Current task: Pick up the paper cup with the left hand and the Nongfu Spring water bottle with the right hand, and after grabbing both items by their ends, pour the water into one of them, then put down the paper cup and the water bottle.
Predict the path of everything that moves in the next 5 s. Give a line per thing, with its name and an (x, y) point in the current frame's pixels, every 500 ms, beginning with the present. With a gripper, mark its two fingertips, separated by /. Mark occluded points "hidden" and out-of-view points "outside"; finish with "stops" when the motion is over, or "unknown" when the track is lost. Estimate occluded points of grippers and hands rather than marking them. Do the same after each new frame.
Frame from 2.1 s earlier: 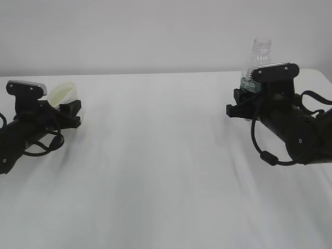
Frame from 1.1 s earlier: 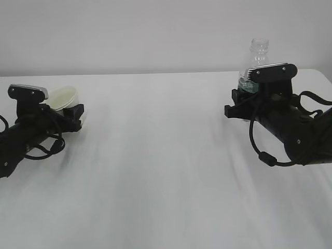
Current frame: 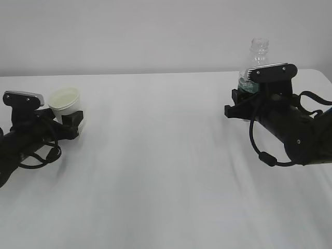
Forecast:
clear water bottle with green label: (253, 83) (253, 83) (253, 83) (253, 84) (254, 90) (252, 96) (250, 99) (249, 101) (249, 102) (248, 103) (245, 104)
robot's left gripper: (59, 112)/(80, 115) (54, 122)/(76, 124) (47, 122)/(70, 125) (44, 122)/(68, 125) stops
robot's right gripper: (236, 95)/(253, 91) (236, 95)/(253, 91) (236, 95)/(253, 91) (236, 95)/(253, 92) (237, 101)/(254, 98) (236, 104)/(253, 101) (234, 108)/(251, 105) (234, 108)/(251, 105) (234, 109)/(250, 107) (230, 110)/(249, 106) (229, 110)/(250, 106)

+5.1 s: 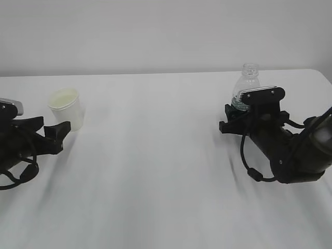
clear water bottle with green label: (245, 104) (248, 105) (251, 106) (253, 106) stops
robot's left gripper: (45, 122)/(67, 125) (45, 122)/(67, 125) (45, 122)/(67, 125) (45, 122)/(67, 125) (44, 122)/(66, 126) (30, 128)/(54, 132) (11, 116)/(37, 118) outside/(18, 89) outside outside outside
robot's right gripper: (229, 110)/(250, 106) (231, 110)/(254, 105) (230, 110)/(256, 105) (236, 114)/(262, 109) (242, 117)/(270, 112) (250, 118)/(279, 113) (252, 117)/(282, 112) (257, 103)/(289, 97) (263, 94)/(295, 87) (271, 83)/(305, 74) (283, 72)/(319, 63)

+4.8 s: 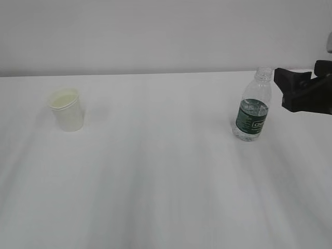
robot's right gripper: (278, 76)/(314, 67) (295, 68)/outside (316, 75)/outside (325, 84)/outside outside outside outside outside stops

